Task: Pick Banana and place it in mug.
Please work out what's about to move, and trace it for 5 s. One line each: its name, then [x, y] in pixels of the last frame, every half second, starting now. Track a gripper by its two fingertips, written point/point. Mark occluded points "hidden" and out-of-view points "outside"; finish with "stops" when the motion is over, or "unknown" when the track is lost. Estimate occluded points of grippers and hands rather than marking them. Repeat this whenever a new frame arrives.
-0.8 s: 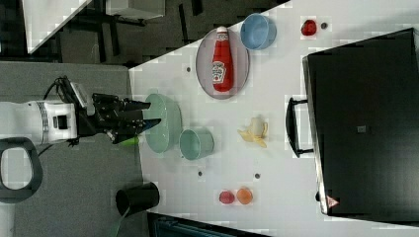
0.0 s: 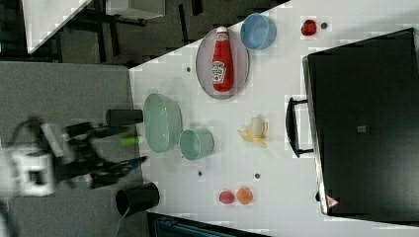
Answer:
half-peeled toy banana: [255, 132] [255, 132] [255, 132] [255, 132] [251, 134] [247, 135] [220, 135] [176, 135] [171, 143] [168, 152] [177, 154]
black robot gripper: [134, 128]/[147, 158] [177, 129]/[191, 155] [220, 130]/[234, 153] [250, 129]/[263, 149] [246, 132]/[257, 148] [241, 135]/[249, 146] [213, 137]/[221, 146] [167, 136]/[177, 148] [163, 144]/[171, 155] [161, 152]/[167, 161] [172, 154]/[176, 162]

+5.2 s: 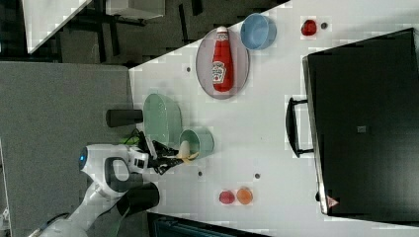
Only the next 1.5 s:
black robot gripper: [180, 153]/[184, 160] [175, 145]/[182, 161] [162, 137]/[170, 158] [154, 133]/[163, 156]

